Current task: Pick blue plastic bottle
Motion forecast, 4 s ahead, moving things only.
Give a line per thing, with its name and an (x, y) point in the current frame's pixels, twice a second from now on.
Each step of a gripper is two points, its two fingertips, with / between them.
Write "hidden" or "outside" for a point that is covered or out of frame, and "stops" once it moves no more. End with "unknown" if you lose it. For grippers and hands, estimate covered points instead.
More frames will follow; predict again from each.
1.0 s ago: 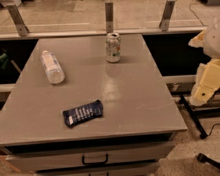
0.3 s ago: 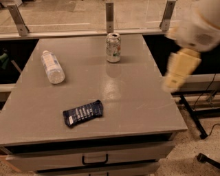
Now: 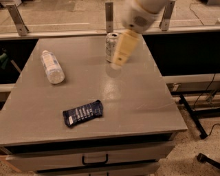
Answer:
clear plastic bottle with blue label: (53, 67) (53, 67) (53, 67) (53, 67) (53, 67) (53, 67) (53, 67) (53, 65) (53, 59)
robot gripper with yellow fingers: (116, 67)/(124, 25) (99, 63)/(108, 26) (92, 61)/(102, 26) (62, 58)/(76, 27) (38, 58)/(58, 31) (30, 65)/(55, 40) (31, 71)/(61, 51) (38, 68)/(56, 56) (40, 62)/(53, 51)

